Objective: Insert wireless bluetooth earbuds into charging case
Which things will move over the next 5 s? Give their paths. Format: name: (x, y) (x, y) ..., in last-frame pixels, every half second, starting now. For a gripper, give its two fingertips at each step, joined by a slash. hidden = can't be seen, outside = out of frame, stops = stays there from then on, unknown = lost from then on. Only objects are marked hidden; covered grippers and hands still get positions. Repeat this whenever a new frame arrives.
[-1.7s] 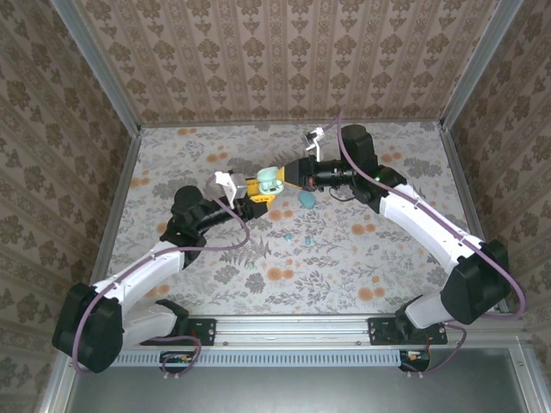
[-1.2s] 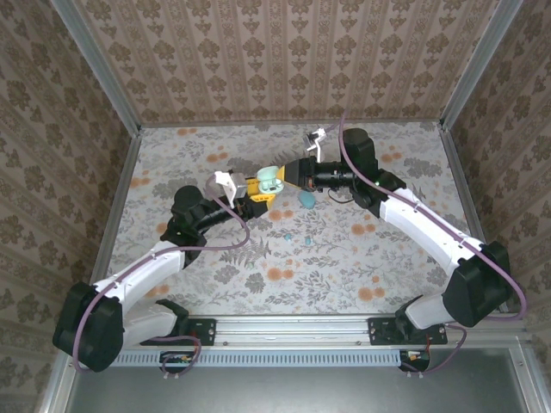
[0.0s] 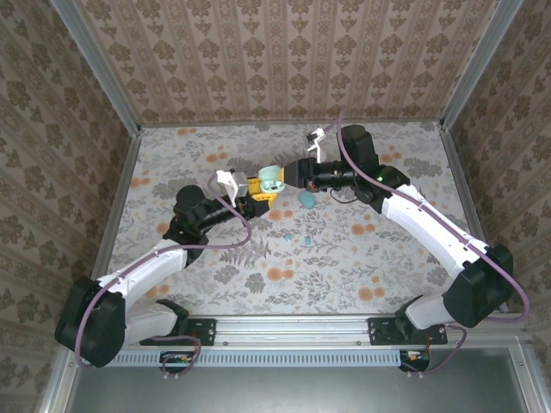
mint green charging case: (271, 180) (271, 180) (271, 179) (270, 179) (271, 178) (270, 177) (269, 175) (228, 173) (209, 176) (205, 180) (205, 180)
mint green earbud: (279, 184) (278, 184) (277, 184) (276, 184) (277, 183) (276, 182) (275, 181) (235, 177) (218, 180) (214, 183) (214, 183)
robot's left gripper: (271, 183)/(275, 192) (271, 183)/(275, 191) (271, 183)/(275, 191) (271, 183)/(275, 191) (271, 183)/(275, 191) (272, 182)/(276, 190) (269, 179)/(275, 187) (227, 175)/(235, 181) (203, 183)/(212, 188) stops
robot's right gripper: (277, 178)/(283, 180) (282, 177)/(287, 179) (281, 181)/(285, 182) (276, 180)/(281, 181) (278, 179)/(283, 180) (277, 177)/(281, 178) (281, 177)/(287, 177) (279, 204)/(286, 205) (255, 257)/(264, 257) (247, 263)/(256, 263) (246, 267)/(254, 266)

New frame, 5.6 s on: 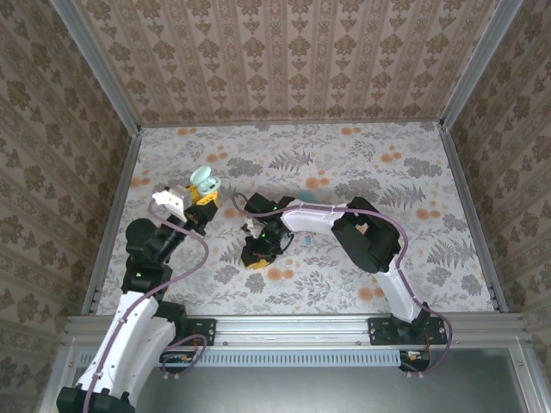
mint green charging case: (205, 180) (205, 180) (205, 180) (214, 182) (240, 187) (263, 190) (268, 191) stops
mint green earbud: (214, 183) (214, 183) (214, 183) (222, 185) (247, 191) (269, 195) (273, 195) hidden hidden hidden hidden
mint green earbud: (251, 266) (251, 266) (250, 266) (259, 253) (272, 221) (277, 198) (271, 198) hidden hidden hidden hidden
robot's left gripper: (205, 185)/(214, 190) (205, 185)/(214, 190) (205, 185)/(214, 190) (209, 186)/(218, 191) (244, 194)/(251, 200) (263, 195)/(269, 202) (266, 193)/(272, 201) stops
robot's right gripper: (245, 268)/(253, 268) (244, 268)/(252, 268) (245, 268)/(252, 268) (252, 259)/(258, 258) (280, 214)/(286, 214) (279, 195)/(285, 195) (270, 197)/(275, 197) (268, 197)/(274, 197) stops

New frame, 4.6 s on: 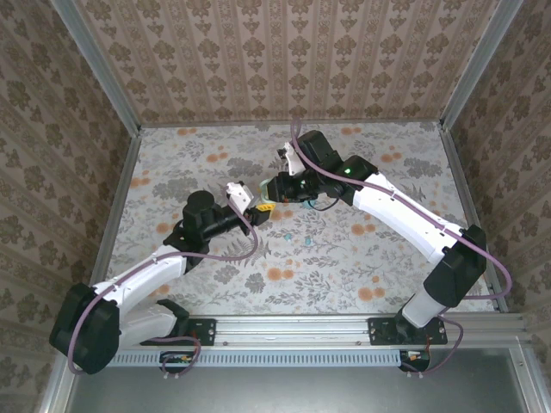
mint green charging case: (271, 191) (271, 190) (272, 190) (274, 190) (277, 190) (282, 193) (280, 182) (281, 178) (281, 179) (280, 179) (292, 173)
robot's left gripper: (268, 194)/(274, 202) (268, 192)/(274, 200) (268, 192)/(274, 200) (268, 192)/(274, 200) (277, 193)/(282, 202) (278, 192)/(283, 201) (277, 181)/(283, 190) (279, 177)/(284, 185) (279, 177)/(284, 185) (278, 175)/(285, 186) (275, 176)/(287, 192)
robot's right gripper: (267, 195)/(272, 195) (266, 196)/(272, 195) (264, 196)/(272, 195) (277, 185)/(286, 185) (282, 168)/(292, 174) (276, 174)/(287, 180) (284, 175)/(291, 183) (282, 174)/(286, 183) (278, 178)/(282, 185) (279, 179)/(281, 183) (291, 172)/(293, 176)

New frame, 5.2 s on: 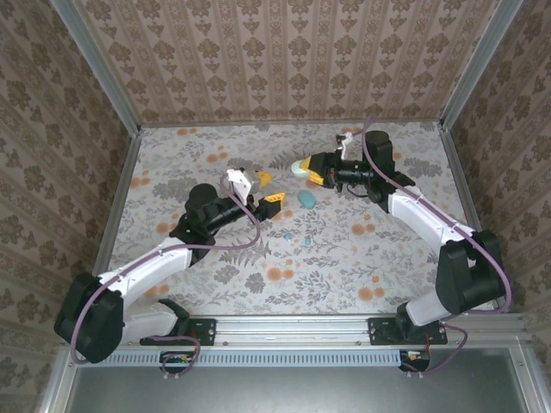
mint green charging case: (300, 169) (330, 185) (330, 189) (331, 191) (333, 191) (334, 192) hidden hidden hidden hidden hidden
blue charging case: (307, 199) (307, 199) (307, 199) (307, 199) (307, 199) (307, 199) (307, 199) (307, 199) hidden hidden (291, 188)
robot's left gripper: (272, 177)/(285, 192) (255, 177)/(272, 193) (251, 182)/(269, 196) (250, 182)/(269, 196) (250, 182)/(269, 197) (248, 183)/(268, 196) (243, 183)/(264, 194) (241, 182)/(262, 194) (240, 182)/(261, 193) (239, 181)/(261, 193) (250, 175)/(268, 183)
robot's right gripper: (302, 167)/(304, 172) (329, 181)/(332, 186) (328, 184)/(332, 189) (330, 187)/(334, 193) (331, 188)/(338, 196) (341, 182)/(352, 190) (306, 197)/(322, 196) (301, 201)/(317, 197) (299, 205)/(312, 200) (297, 204)/(305, 199) (288, 199)/(293, 188)

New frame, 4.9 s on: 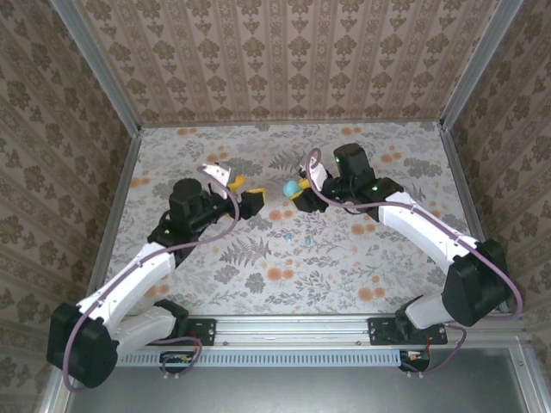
robot's left gripper: (244, 178)/(264, 188) (270, 175)/(286, 181) (280, 179)/(290, 182) (284, 178)/(288, 178) (285, 174)/(289, 173) (284, 175)/(289, 173) (260, 177)/(274, 193) (263, 180)/(274, 202) (270, 184)/(278, 207) (281, 184)/(286, 204) (283, 187)/(287, 202)
robot's right gripper: (290, 199)/(294, 189) (284, 199)/(288, 187) (283, 195)/(288, 183) (289, 200)/(297, 183) (288, 192)/(296, 174) (289, 189)/(294, 177) (288, 190)/(290, 179) (289, 200)/(289, 189) stops

